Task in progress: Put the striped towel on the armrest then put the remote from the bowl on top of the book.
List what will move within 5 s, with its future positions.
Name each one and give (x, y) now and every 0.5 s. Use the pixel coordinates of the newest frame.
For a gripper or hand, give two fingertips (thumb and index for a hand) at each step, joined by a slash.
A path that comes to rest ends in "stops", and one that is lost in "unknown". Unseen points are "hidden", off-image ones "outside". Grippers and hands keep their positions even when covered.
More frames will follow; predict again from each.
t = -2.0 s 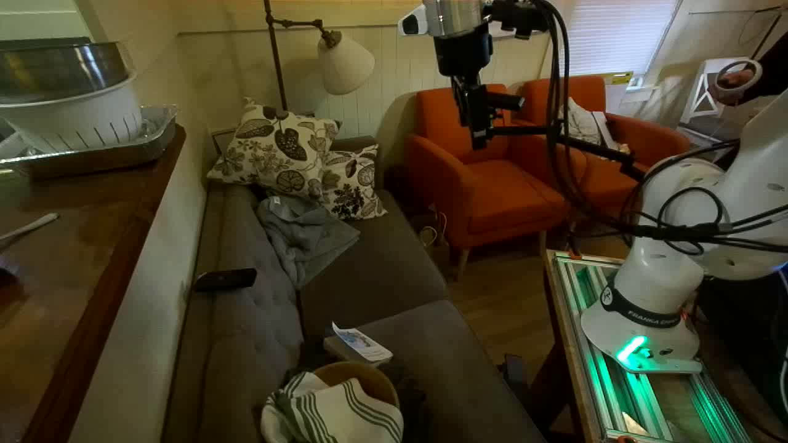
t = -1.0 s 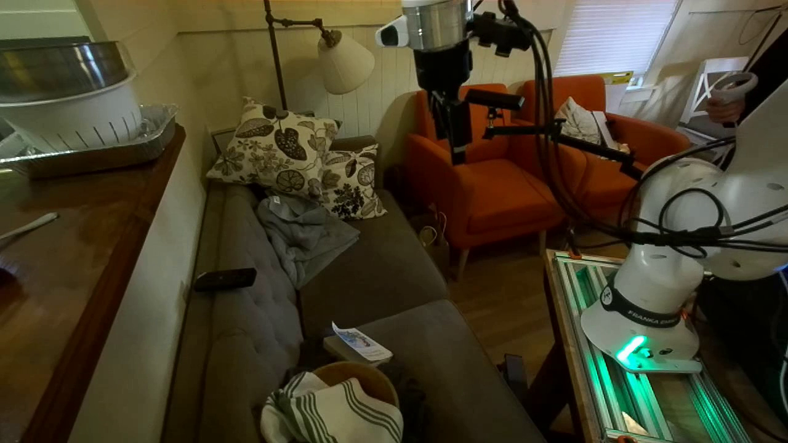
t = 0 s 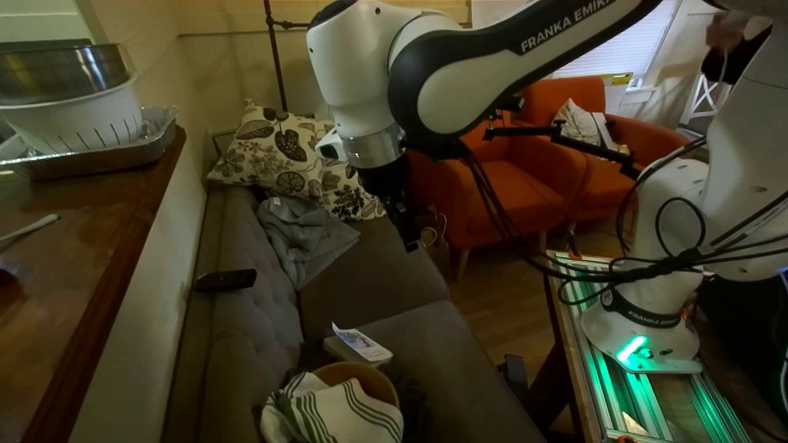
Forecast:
white towel with green stripes: (331, 413) (331, 413) (331, 413) (331, 413) (331, 413) (331, 413) (331, 413) (331, 414) (331, 415) (327, 416) (299, 422)
human hand: (720, 17)/(708, 30) outside outside outside (723, 57)/(707, 68) (716, 80)/(700, 91) (711, 106)/(694, 115) (715, 115)/(699, 124) (729, 88)/(714, 96) (746, 15)/(731, 27) outside
gripper: (394, 216)/(410, 246) (382, 227)/(396, 258) (363, 307)/(377, 338) (359, 341)/(370, 371) (358, 351)/(367, 383) (330, 374)/(339, 406) (311, 391)/(324, 422) (324, 416)/(335, 437) (328, 422)/(331, 428) (324, 426)/(326, 430) (279, 431)/(282, 435)

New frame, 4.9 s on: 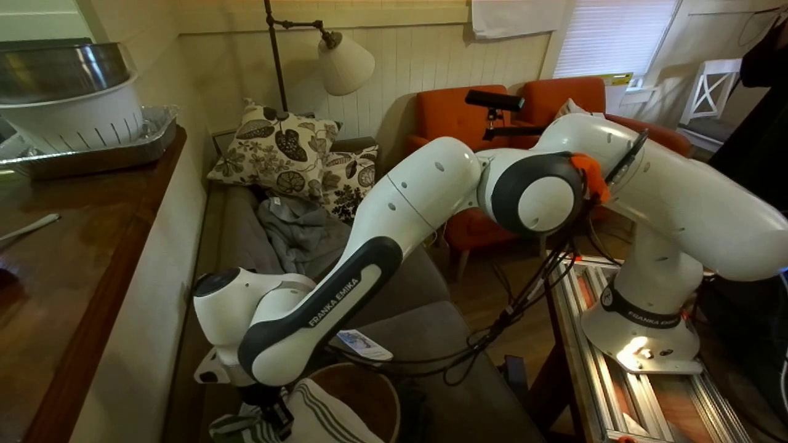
human hand: outside outside (734, 53)/(715, 64) (729, 71)/(712, 81) outside outside outside outside outside outside outside
gripper: (284, 426)/(287, 431) outside outside outside outside outside outside outside outside outside outside

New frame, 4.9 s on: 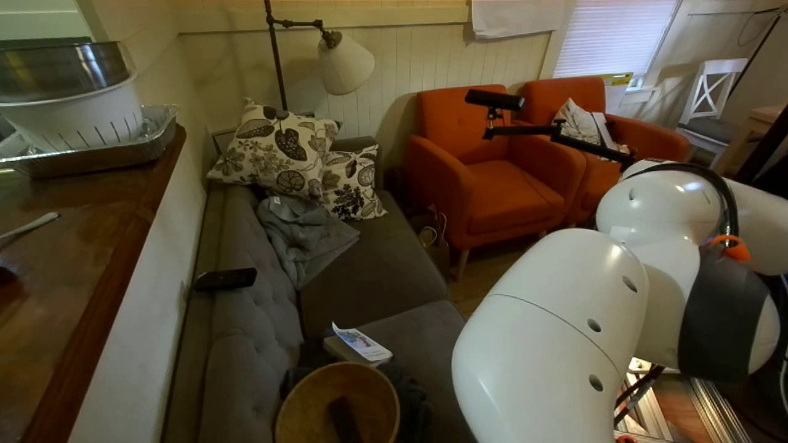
human hand: outside outside outside (745, 31)/(728, 40) (729, 38)/(712, 47) outside outside outside outside outside outside
gripper: outside outside outside outside outside outside (367, 379)/(365, 422) (351, 360)/(333, 400) (373, 383)/(349, 418) (376, 385)/(349, 415) (381, 395)/(349, 418)

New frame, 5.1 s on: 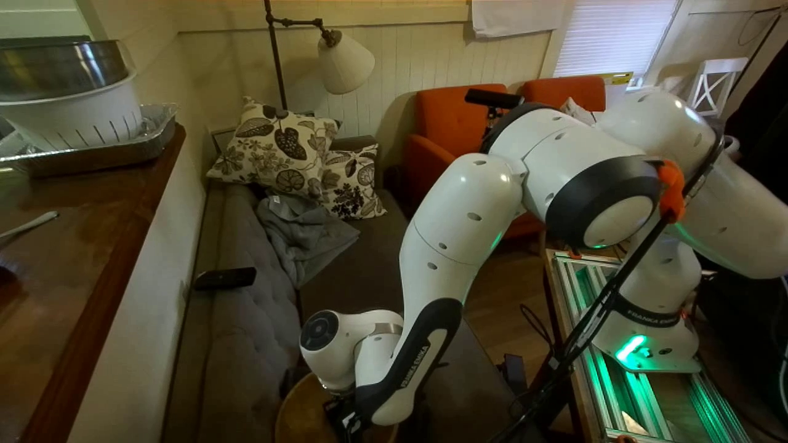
black remote control: hidden hidden hidden hidden hidden (362, 345) (392, 320) (385, 321) (369, 334) (363, 337) (358, 353)
gripper: (380, 395)/(349, 418) (371, 407)/(341, 430) (356, 417)/(336, 434) (352, 418)/(336, 431) (336, 386)/(319, 398) (353, 332)/(337, 343) (384, 305)/(372, 314) (384, 307)/(373, 316) (366, 326)/(353, 335) (364, 324)/(352, 333) (364, 352)/(353, 363)

